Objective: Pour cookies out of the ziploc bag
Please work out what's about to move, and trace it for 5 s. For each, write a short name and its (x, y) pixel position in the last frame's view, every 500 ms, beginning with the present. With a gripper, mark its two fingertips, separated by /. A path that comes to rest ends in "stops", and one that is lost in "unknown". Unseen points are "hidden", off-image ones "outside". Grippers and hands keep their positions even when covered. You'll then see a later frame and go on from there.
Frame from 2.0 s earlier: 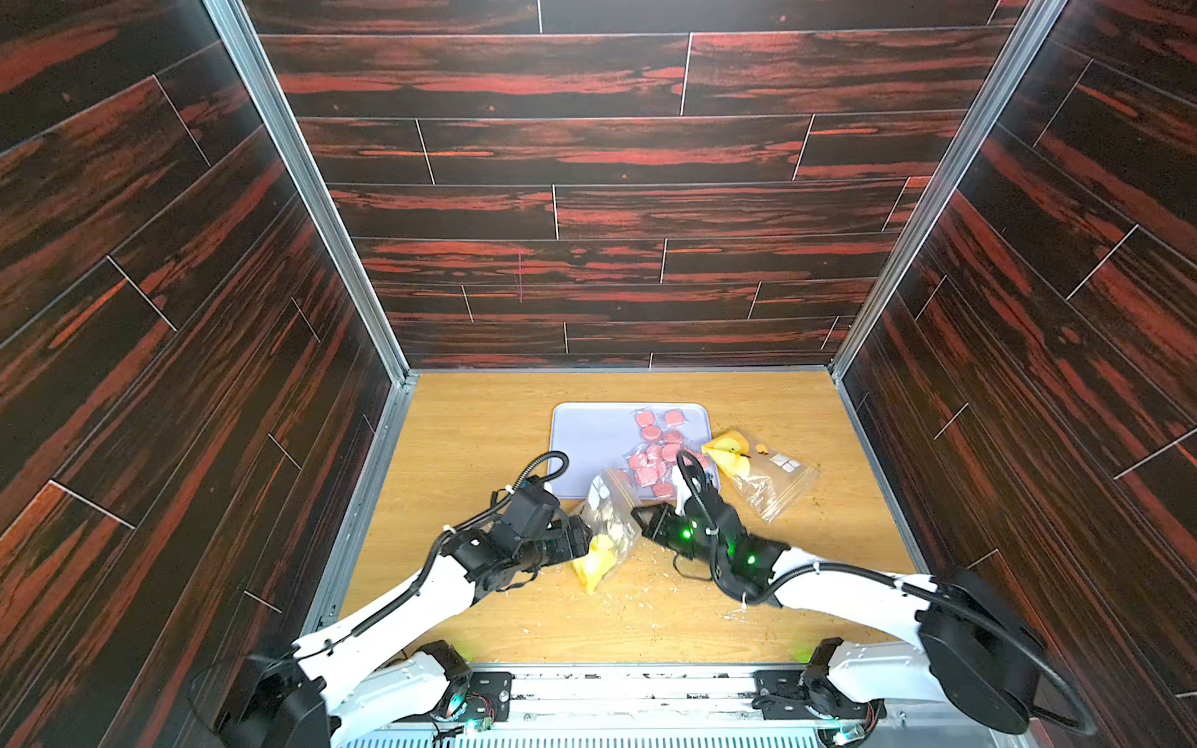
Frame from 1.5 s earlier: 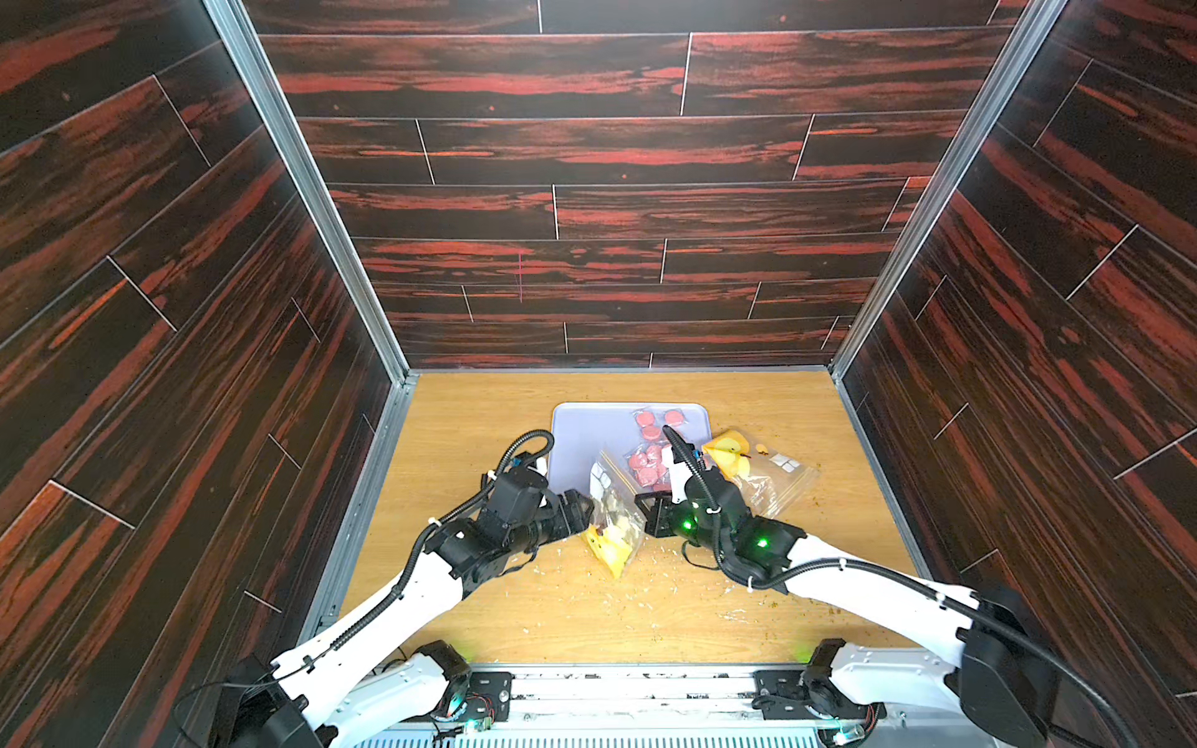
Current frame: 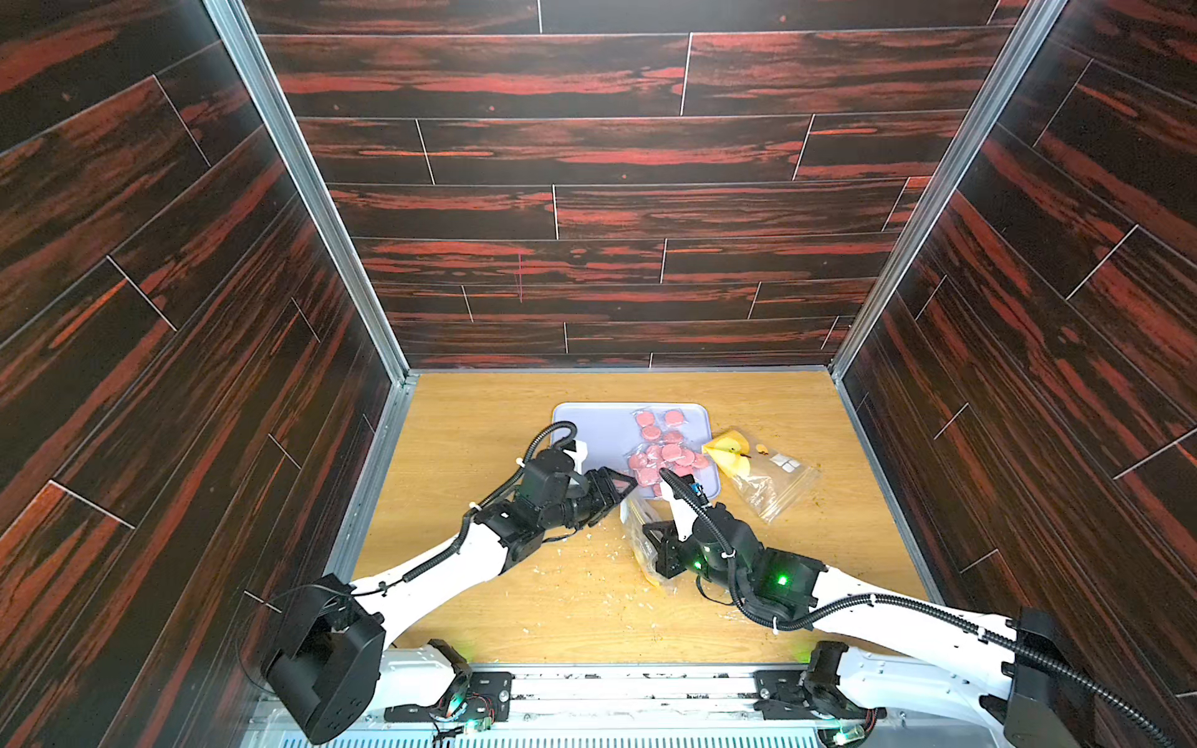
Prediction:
robot's left gripper: (620, 498)/(636, 483) (631, 504)/(642, 494) (639, 499)/(642, 497) (644, 497)/(645, 496) (650, 497)/(651, 496) (655, 499)/(657, 499) stops
robot's right gripper: (645, 525)/(645, 525) (649, 525)/(649, 525) (650, 527)/(655, 525) (651, 525)/(678, 518) (675, 493)/(692, 494) (667, 481)/(673, 483) (663, 476)/(667, 477) stops

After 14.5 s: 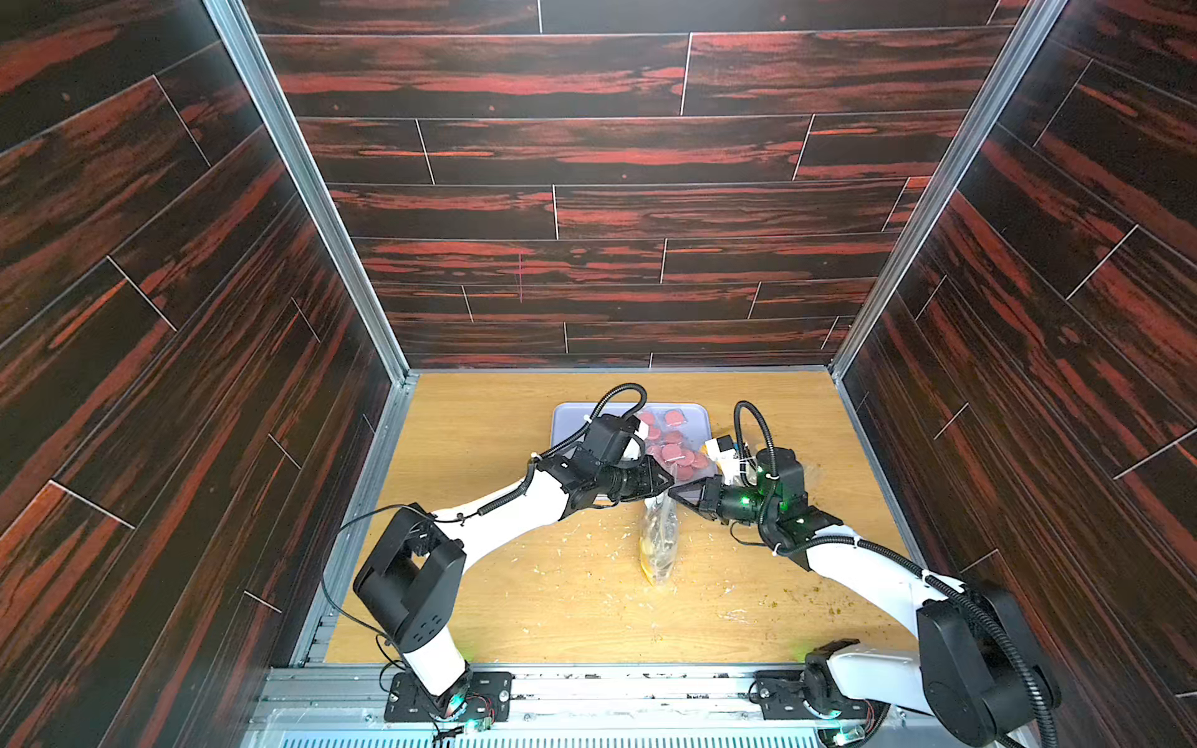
robot's right gripper: (670, 490)/(670, 490) (670, 491)/(670, 491) (672, 478)/(678, 482) (678, 475)/(682, 477) (680, 471)/(683, 473) (680, 473)/(684, 475) (680, 473)/(685, 477) (680, 462)/(686, 466) (680, 464)/(686, 467) (680, 467)/(686, 471) (677, 473)/(683, 476)

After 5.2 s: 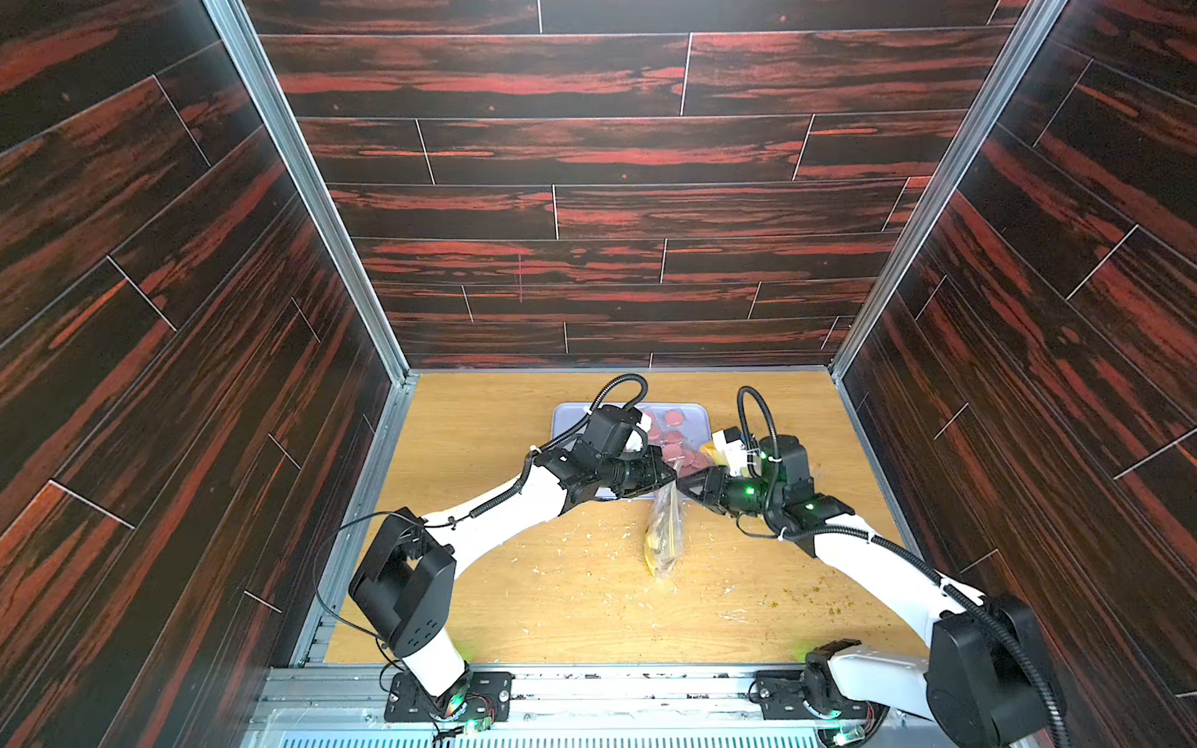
clear ziploc bag of cookies: (666, 518) (668, 512) (668, 512) (668, 512) (668, 511) (670, 506) (671, 501) stops

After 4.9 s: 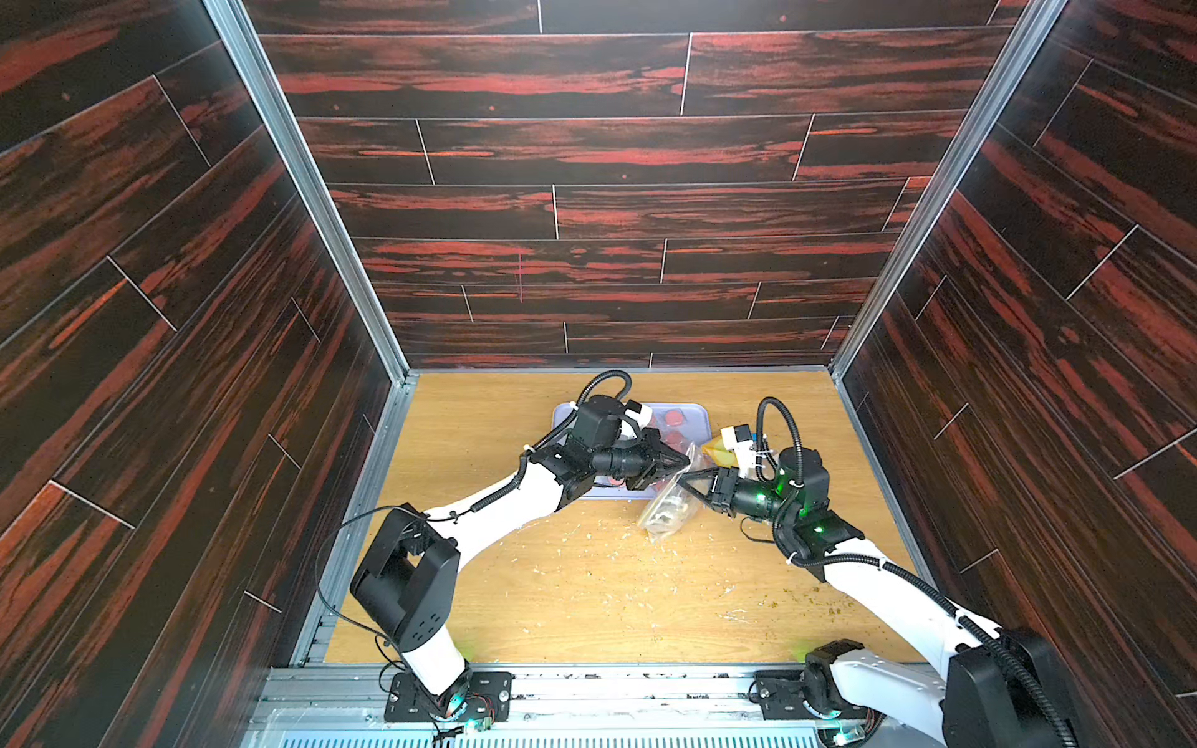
robot's left gripper: (689, 462)/(689, 462) (689, 464)/(689, 464) (684, 476)/(694, 469) (653, 492)/(668, 492) (651, 495)/(667, 501) (667, 489)/(683, 499) (670, 490)/(686, 503) (666, 489)/(681, 502) (665, 486)/(679, 499) (670, 489)/(681, 498) (674, 493)/(679, 497)

